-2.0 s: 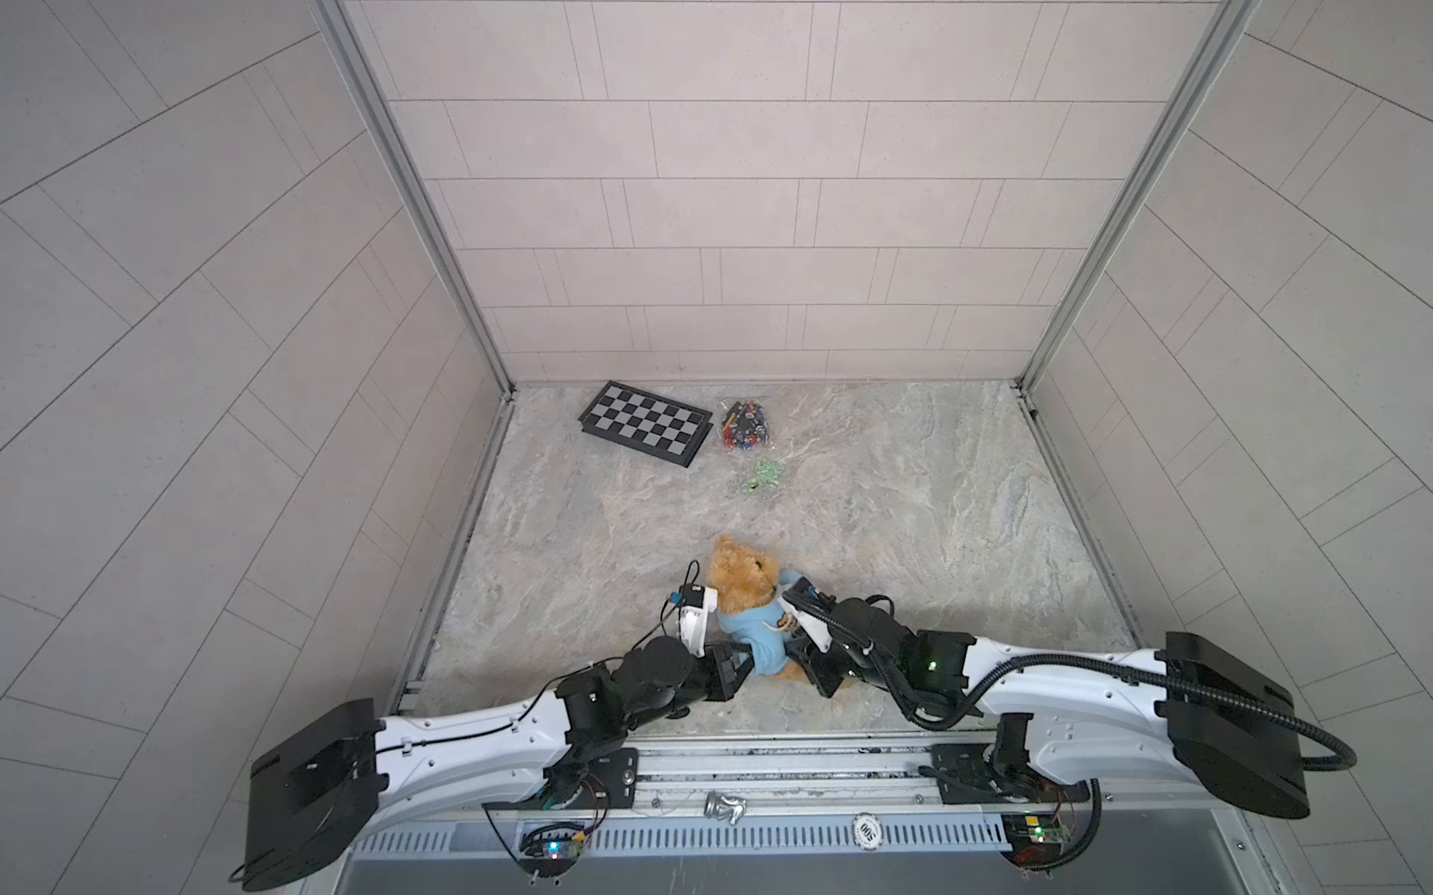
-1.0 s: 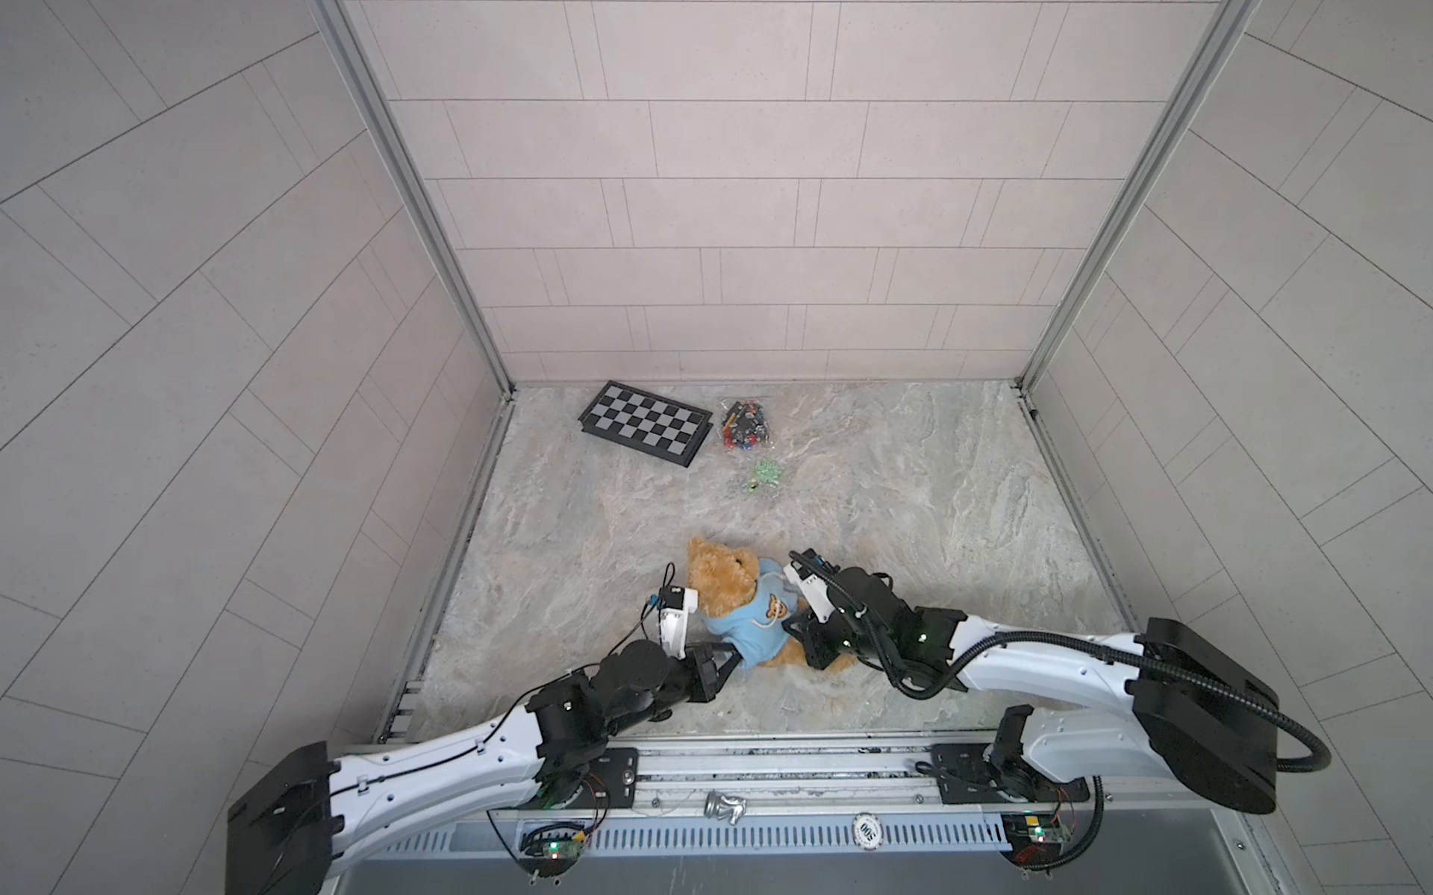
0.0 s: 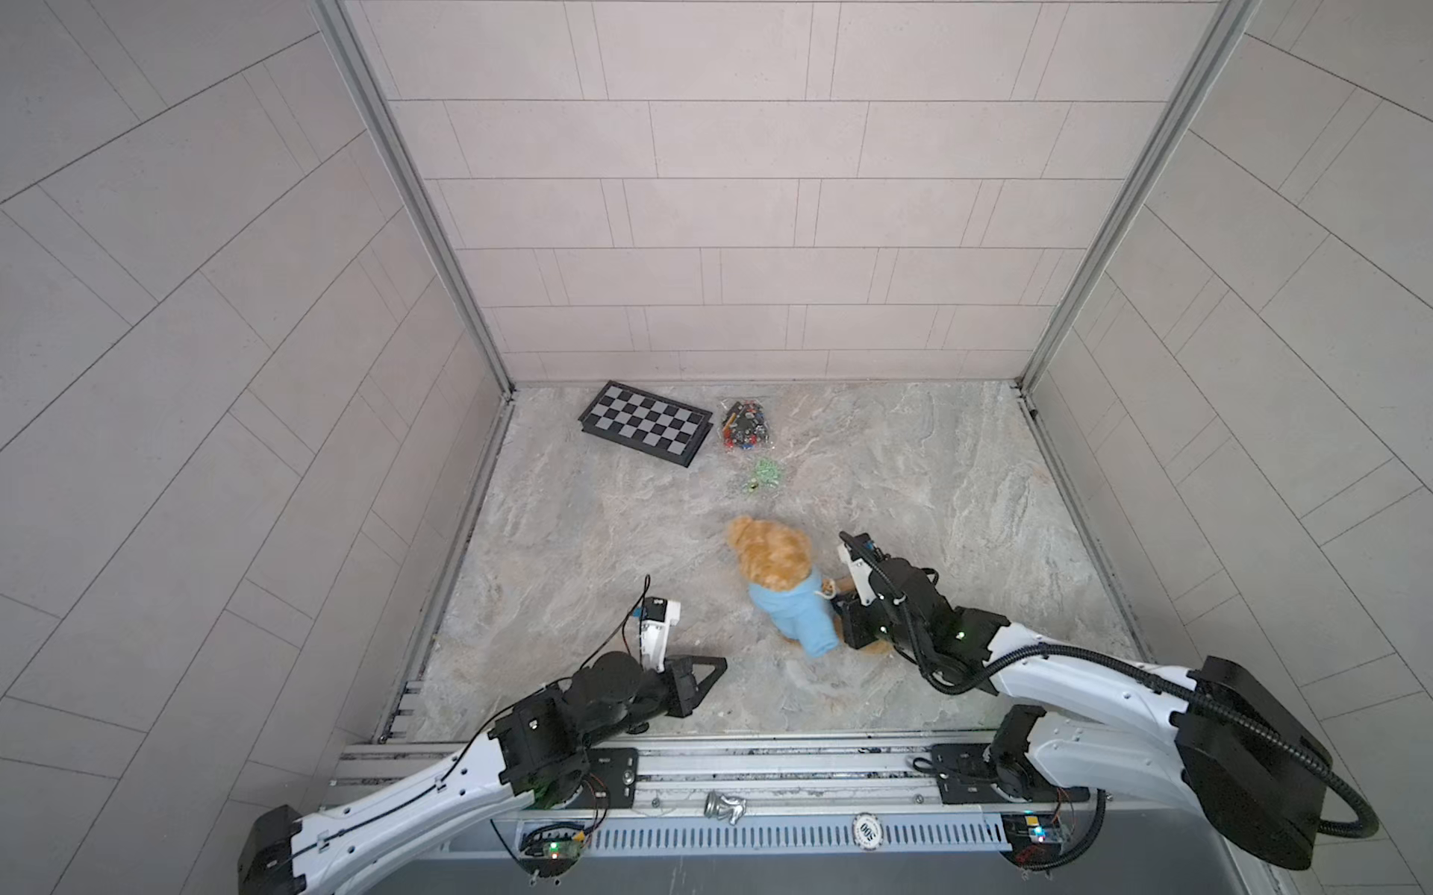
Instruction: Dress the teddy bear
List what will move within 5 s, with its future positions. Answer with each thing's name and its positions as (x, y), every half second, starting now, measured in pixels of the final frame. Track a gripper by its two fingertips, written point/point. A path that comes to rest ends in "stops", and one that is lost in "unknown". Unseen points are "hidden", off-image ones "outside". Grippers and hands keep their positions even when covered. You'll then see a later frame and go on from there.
left gripper: (728, 660)/(725, 667) (741, 662)/(739, 669) (779, 676)/(777, 682) (788, 649)/(788, 656) (790, 653)/(790, 660) (786, 633)/(788, 642) (799, 624)/(803, 633) (797, 611)/(802, 620) (791, 616)/(795, 625) (785, 635)/(787, 644) (786, 636)/(788, 644)
right gripper: (828, 602)/(835, 595) (835, 604)/(842, 597) (833, 613)/(840, 606) (833, 615)/(840, 609) (833, 613)/(840, 606) (837, 615)/(844, 609) (834, 615)/(840, 609) (835, 614)/(842, 608) (835, 617)/(842, 611) (831, 625)/(838, 619) (802, 655)/(810, 646)

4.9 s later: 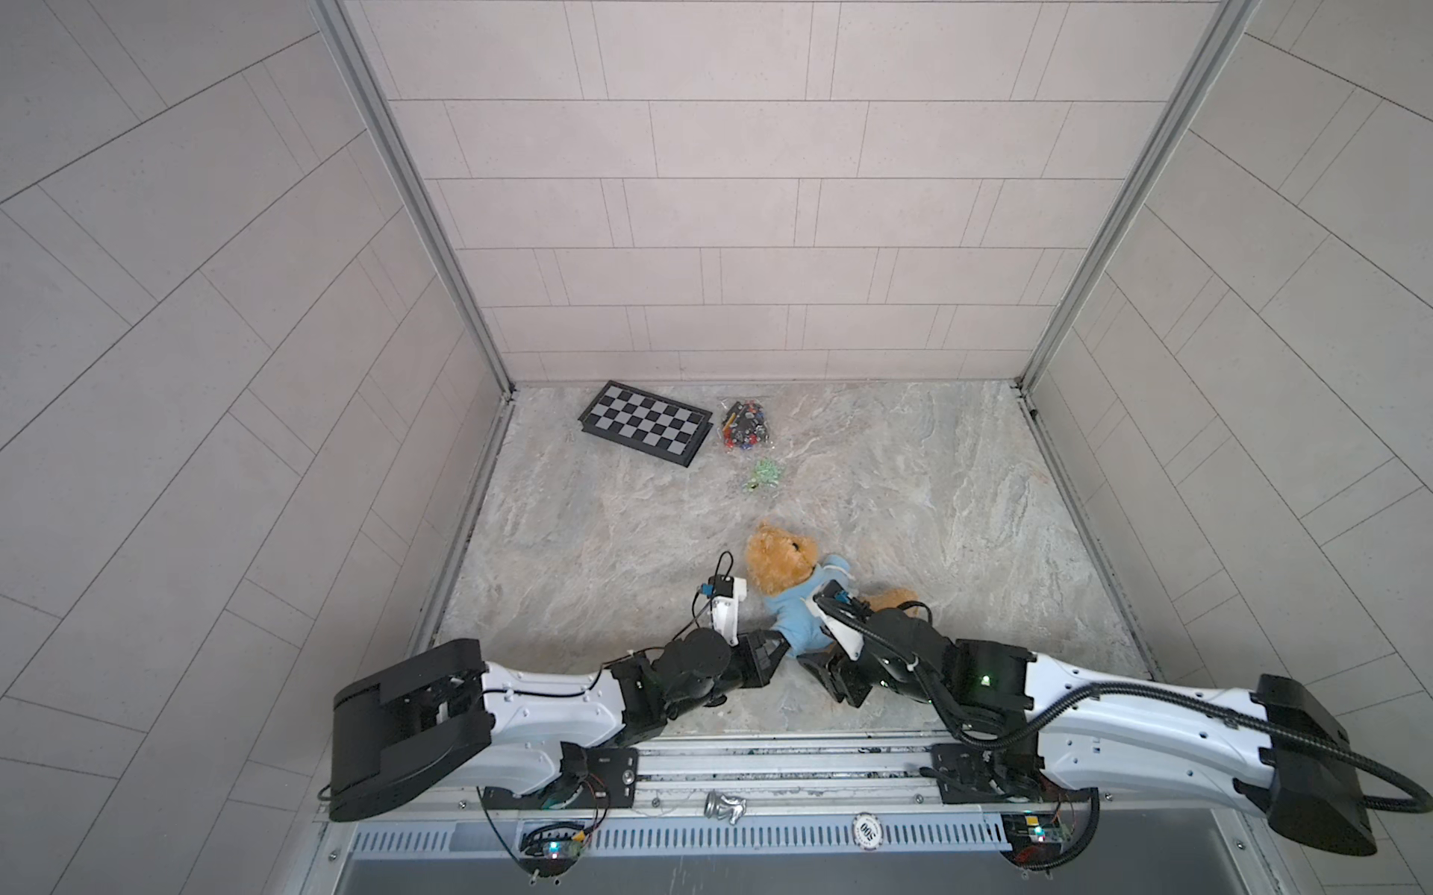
brown teddy bear: (822, 597) (815, 602) (804, 611) (804, 617) (803, 624) (804, 630) (811, 631) (816, 633) (821, 631) (813, 629) (805, 632)
light blue hoodie: (811, 609) (804, 611) (802, 615) (792, 628) (785, 632) (781, 631) (787, 627) (797, 626) (803, 626) (793, 625) (792, 623)
left gripper: (786, 635)/(788, 644) (786, 638)/(788, 644) (777, 651)/(779, 658) (764, 656)/(766, 663) (754, 654)/(756, 661) (746, 648)/(748, 654) (747, 645)/(749, 652) (757, 637)/(759, 646) (763, 632)/(765, 641) (751, 627)/(753, 636) (740, 632)/(743, 640)
right gripper: (799, 660)/(808, 651) (811, 633)/(817, 626) (837, 613)/(842, 604) (785, 621)/(791, 614) (768, 619)/(775, 612) (778, 610)/(785, 602) (789, 603)/(795, 596) (790, 595)/(797, 588) (776, 609)/(783, 601) (773, 602)/(779, 595) (783, 594)/(790, 587)

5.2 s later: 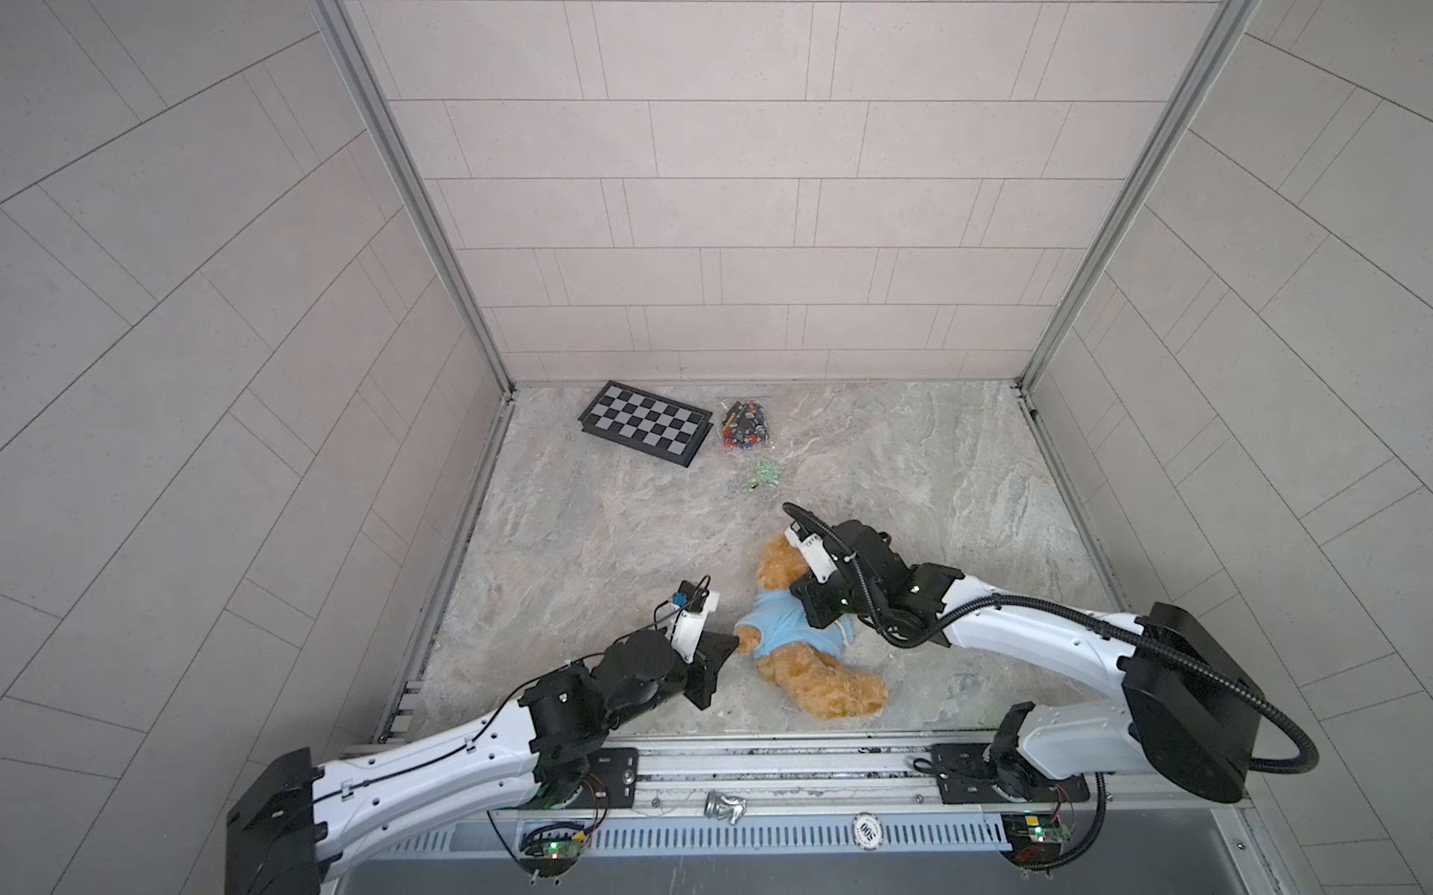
brown teddy bear: (802, 633) (788, 638) (784, 642) (778, 652) (771, 657) (763, 650) (760, 643) (763, 644) (755, 634) (740, 620) (736, 619)
light blue hoodie: (793, 622) (781, 624) (775, 633) (768, 639) (760, 640) (755, 636) (757, 634) (762, 635) (764, 632) (755, 624) (752, 622)
left gripper: (737, 635)/(739, 642) (721, 638)/(721, 644) (732, 633)/(732, 640) (731, 623)/(731, 632) (717, 613)/(716, 622) (697, 605)/(695, 614) (712, 609)/(712, 618) (757, 622)/(757, 631) (748, 614)/(748, 624) (729, 602)/(729, 613) (725, 600)/(725, 611)
right gripper: (788, 591)/(795, 584) (790, 588)/(797, 582) (784, 615)/(790, 609) (766, 647)/(772, 639) (753, 661)/(759, 652) (757, 645)/(764, 637) (770, 635)/(777, 628) (776, 639)/(783, 632) (825, 631)/(832, 624) (821, 636)/(826, 629) (804, 640)/(808, 633)

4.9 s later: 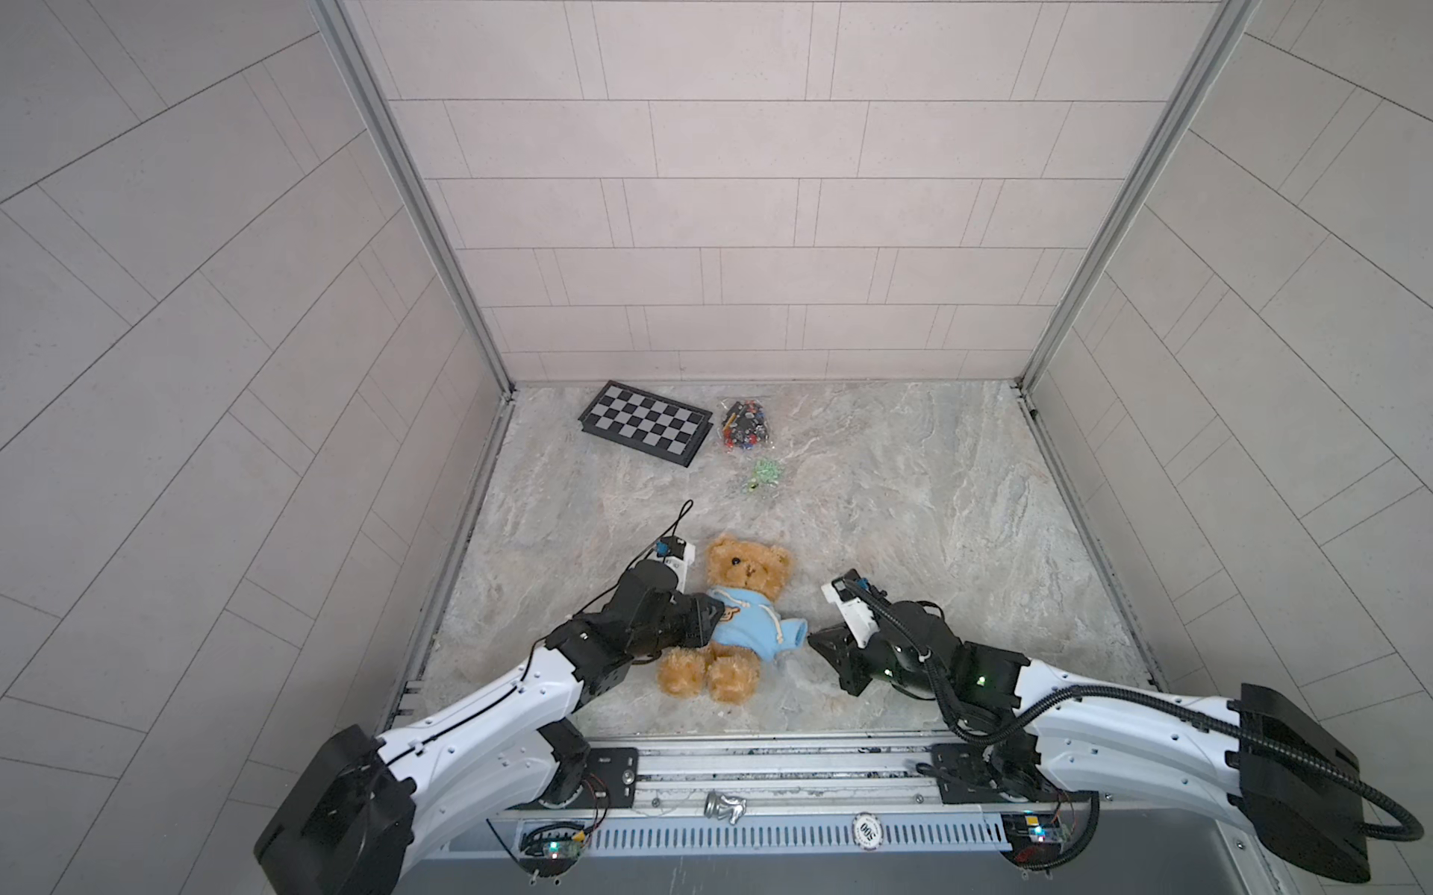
brown teddy bear: (737, 620) (734, 618) (730, 620) (730, 618) (735, 616) (752, 609) (759, 600) (766, 602) (779, 605) (775, 610) (767, 618)
light blue hoodie: (752, 622) (750, 622) (746, 622) (744, 622) (748, 621) (764, 615) (764, 604) (775, 606) (778, 610) (773, 615) (765, 627)
left gripper: (725, 600)/(725, 611) (723, 600)/(723, 611) (723, 602)/(723, 613) (723, 600)/(723, 611) (726, 592)/(726, 603) (737, 564)/(734, 575) (768, 633)/(768, 642) (770, 615)/(770, 624) (755, 608)/(755, 617) (748, 606)/(748, 615) (737, 606)/(737, 615)
right gripper: (806, 640)/(811, 633) (795, 642)/(799, 633) (770, 642)/(777, 633) (763, 637)/(769, 628) (767, 630)/(774, 621) (788, 620)/(795, 611) (788, 609)/(795, 600) (786, 618)/(793, 609) (781, 619)/(788, 613) (780, 620)/(787, 613) (776, 635)/(782, 626)

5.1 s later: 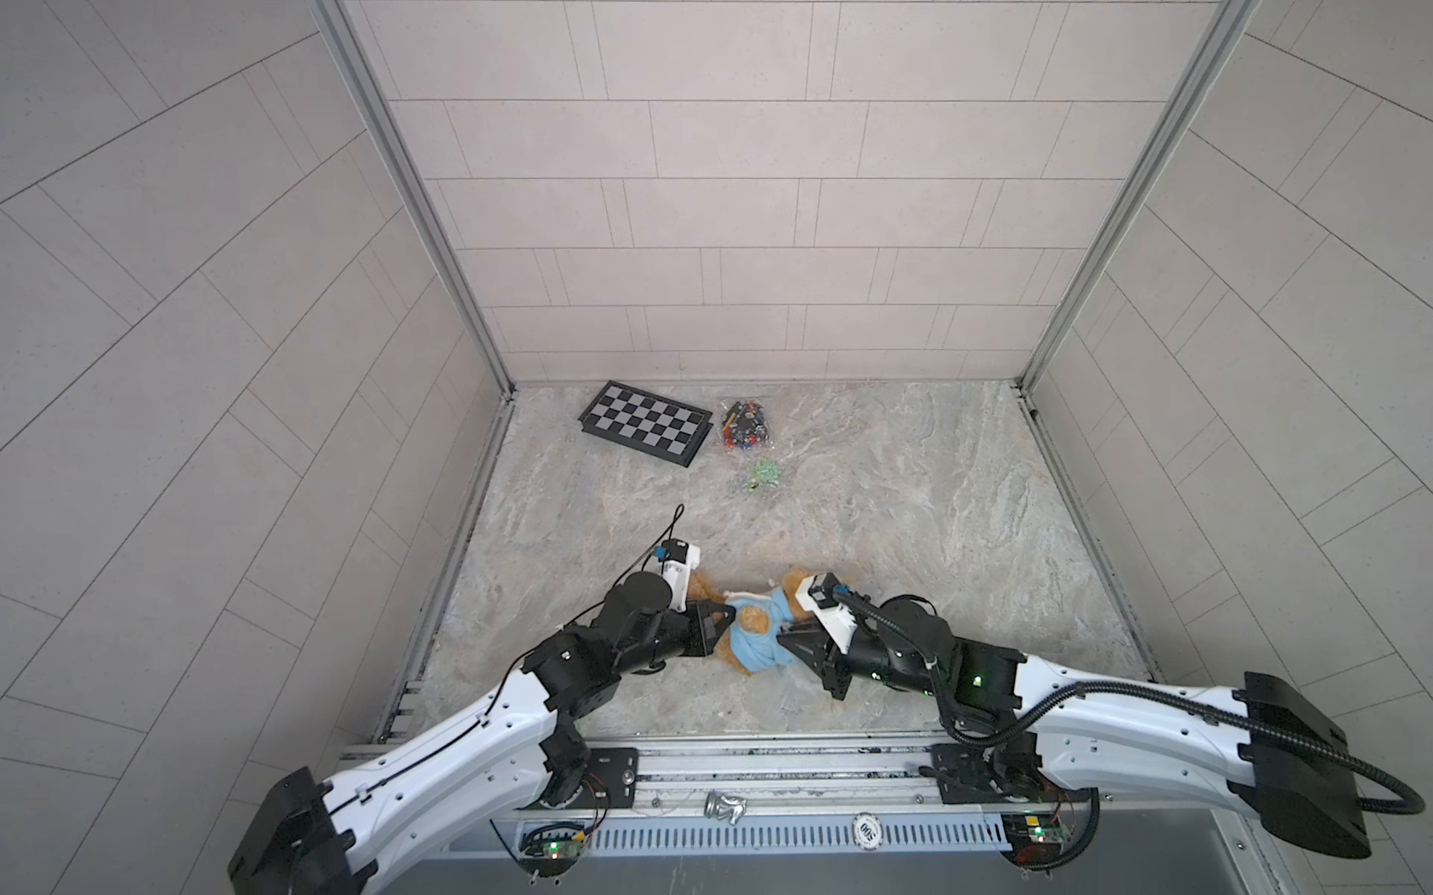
left gripper: (734, 606)/(734, 615) (747, 616)/(747, 625) (752, 619)/(752, 628) (755, 621)/(755, 630) (766, 626)/(766, 635) (763, 628)/(763, 637) (756, 619)/(756, 628) (750, 626)/(750, 635) (748, 620)/(748, 629) (747, 612)/(747, 621) (737, 602)/(737, 611)
right gripper: (775, 638)/(781, 629) (756, 643)/(770, 621) (756, 641)/(770, 622) (769, 623)/(779, 611) (787, 598)/(794, 590) (787, 591)/(793, 584) (786, 589)/(792, 582) (806, 582)/(811, 575) (831, 600)/(853, 568) (836, 630)/(853, 606) (833, 625)/(844, 611)

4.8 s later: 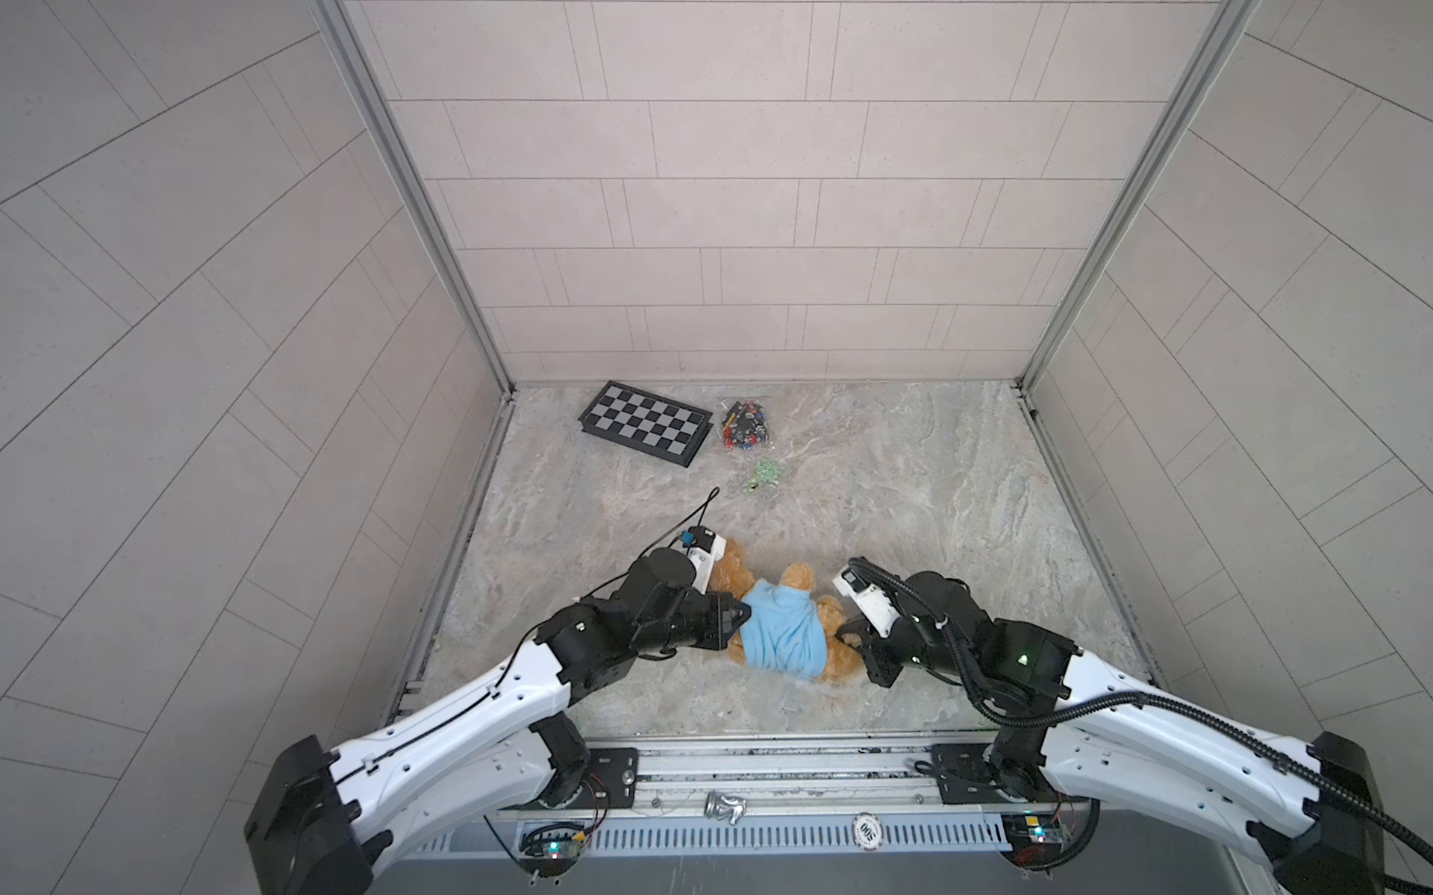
light blue hoodie: (784, 629) (768, 615) (772, 611) (777, 606) (778, 601) (776, 602) (781, 603) (791, 602) (787, 592) stops
left gripper: (750, 606)/(750, 615) (716, 595)/(716, 604) (737, 612)/(736, 621) (752, 616)/(751, 626) (748, 603)/(748, 614) (726, 601)/(726, 611) (733, 595)/(733, 605) (754, 590)/(754, 600) (744, 588)/(744, 597) (736, 592)/(736, 601) (738, 606)/(738, 615)
right gripper: (835, 635)/(844, 622) (831, 609)/(844, 595) (829, 604)/(841, 592) (828, 602)/(840, 591) (828, 602)/(840, 591) (835, 602)/(845, 592) (838, 598)/(847, 590) (825, 625)/(836, 611) (824, 620)/(832, 608) stops

